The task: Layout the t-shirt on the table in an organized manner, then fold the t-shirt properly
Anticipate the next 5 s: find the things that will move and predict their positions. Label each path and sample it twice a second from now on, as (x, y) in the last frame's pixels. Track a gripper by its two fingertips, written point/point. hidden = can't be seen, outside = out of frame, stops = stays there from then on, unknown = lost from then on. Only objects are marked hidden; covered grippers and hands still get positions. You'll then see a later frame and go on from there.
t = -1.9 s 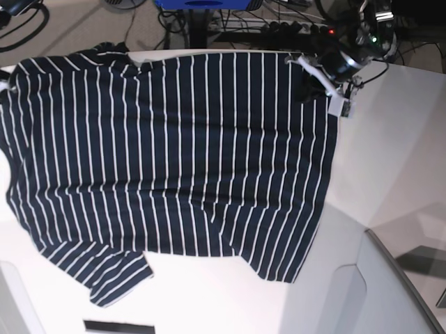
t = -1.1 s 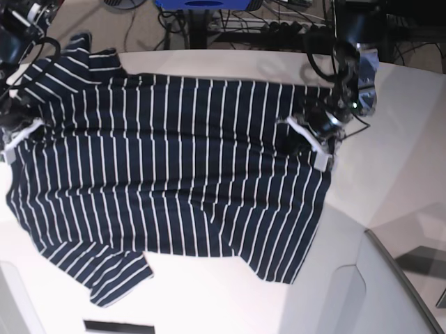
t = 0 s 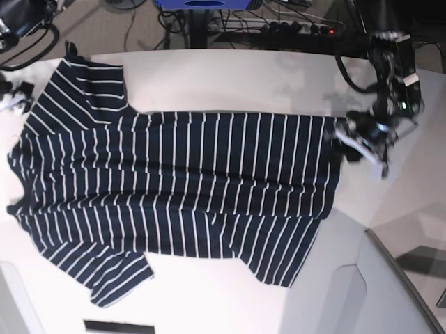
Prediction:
navy striped t-shirt: (162, 181) (162, 181) (162, 181) (162, 181) (162, 181) (162, 180) (162, 177) (163, 169) (165, 162) (167, 158) (167, 157)
robot's left gripper: (347, 161)/(331, 161) (352, 123)/(336, 123) (355, 120)/(340, 121) (355, 109)/(348, 111) (353, 108)/(329, 115) (348, 128)/(330, 137) (331, 121)/(329, 122) (343, 112)/(341, 112) (337, 81)/(335, 81) (337, 65)/(335, 65) (334, 64)/(332, 64)
robot's right gripper: (31, 116)/(7, 108) (45, 115)/(25, 106) (59, 120)/(39, 113) (52, 114)/(51, 114) (52, 114)/(51, 114) (51, 114)/(50, 114) (45, 108)/(44, 108) (22, 99)/(21, 99) (14, 95)/(13, 95) (14, 98)/(13, 98) (19, 107)/(18, 107)

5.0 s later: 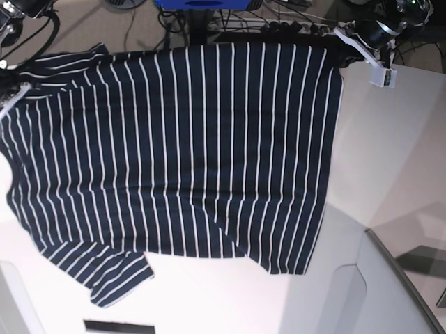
navy striped t-shirt: (167, 157) (162, 178) (160, 191) stops
robot's left gripper: (333, 65)/(332, 65) (351, 129)/(349, 129) (328, 167)/(327, 167) (330, 177)/(329, 177) (310, 180)/(309, 181) (313, 190)/(311, 190) (383, 161)/(355, 174) (379, 127)/(348, 132) stops
robot's right gripper: (19, 107)/(18, 107) (19, 160)/(18, 160) (30, 182)/(29, 182) (44, 193)/(43, 193) (44, 198)/(44, 198) (42, 206)/(21, 202) (32, 167)/(7, 160) (47, 140)/(25, 130) (37, 133)/(36, 132) (48, 136)/(34, 132) (48, 129)/(33, 124)

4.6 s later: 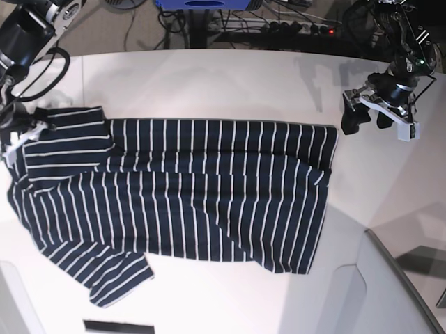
robot's left gripper: (378, 127)/(348, 132) (378, 127)/(348, 132) (378, 126)/(348, 131) (378, 126)/(348, 131) (378, 126)/(348, 131) (377, 126)/(346, 131) (373, 117)/(344, 122) (371, 109)/(342, 115) (372, 109)/(342, 114) (364, 107)/(335, 114) (344, 129)/(319, 140)
robot's right gripper: (49, 136)/(34, 132) (48, 129)/(33, 124) (48, 126)/(26, 120) (37, 123)/(36, 123) (33, 152)/(32, 152) (43, 211)/(43, 211) (59, 239)/(42, 232) (15, 179)/outside (16, 153)/(5, 133) (14, 142)/(14, 141) (15, 141)/(15, 140)

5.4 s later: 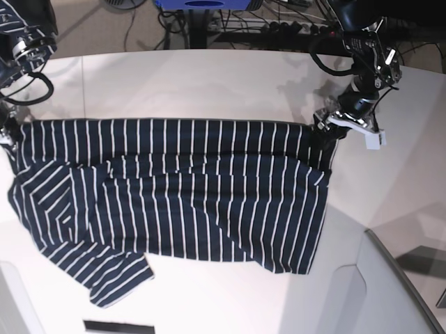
navy striped t-shirt: (164, 195) (164, 195) (168, 208) (170, 207) (166, 215) (166, 206) (173, 183) (172, 173) (173, 174) (175, 166) (177, 158)
robot's left gripper: (332, 134)/(315, 143) (320, 132)/(319, 133) (337, 157)/(336, 158) (341, 159)/(340, 159) (347, 177)/(346, 177) (349, 191)/(348, 191) (342, 126)/(341, 126) (343, 142)/(342, 142) (341, 118)/(340, 118) (338, 97)/(337, 97) (339, 86)/(338, 86)
robot's right gripper: (15, 141)/(15, 140) (15, 141)/(14, 140) (11, 167)/(10, 166) outside outside outside (11, 138)/(10, 137) (2, 146)/(1, 145) (12, 132)/(11, 132) (19, 122)/(18, 121) (18, 106)/(17, 106)

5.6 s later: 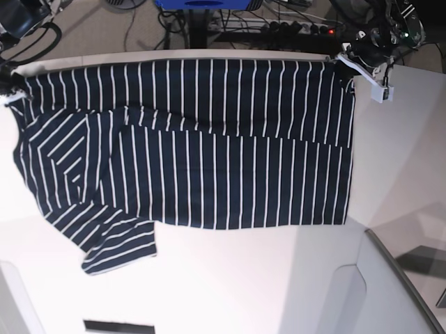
robot's left gripper: (341, 76)/(339, 76) (341, 78)/(340, 78) (352, 74)/(332, 76) (419, 82)/(391, 91) (409, 112)/(379, 119) (308, 103)/(307, 103) (319, 91)/(319, 92) (332, 101)/(332, 101) (336, 101)/(335, 101) (347, 100)/(346, 100) (353, 121)/(353, 121)
robot's right gripper: (22, 102)/(21, 101) (22, 101)/(21, 101) (30, 108)/(12, 96) (3, 113)/outside outside (16, 128)/(15, 128) (23, 119)/(22, 119) (33, 106)/(33, 105) (41, 105)/(40, 104) (41, 102)/(41, 102) (35, 107)/(34, 107)

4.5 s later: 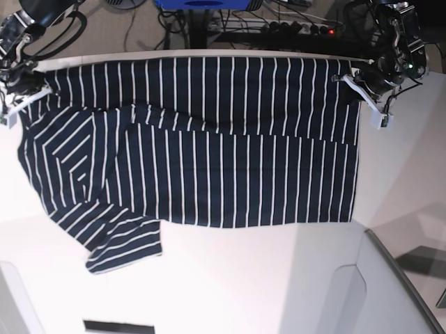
robot's left gripper: (347, 100)/(346, 100) (353, 121)/(353, 121) (369, 128)/(368, 128) (367, 118)/(367, 118) (367, 118)/(367, 118) (366, 118)/(366, 118) (361, 115)/(361, 115) stops
robot's right gripper: (41, 102)/(41, 102) (35, 107)/(34, 107) (24, 198)/(5, 188) (42, 193)/(24, 183) (30, 181)/(30, 181) (24, 186)/(23, 186) (29, 161)/(29, 161) (38, 161)/(15, 157) (51, 197)/(33, 191) (50, 188)/(42, 185) (47, 189)/(46, 189)

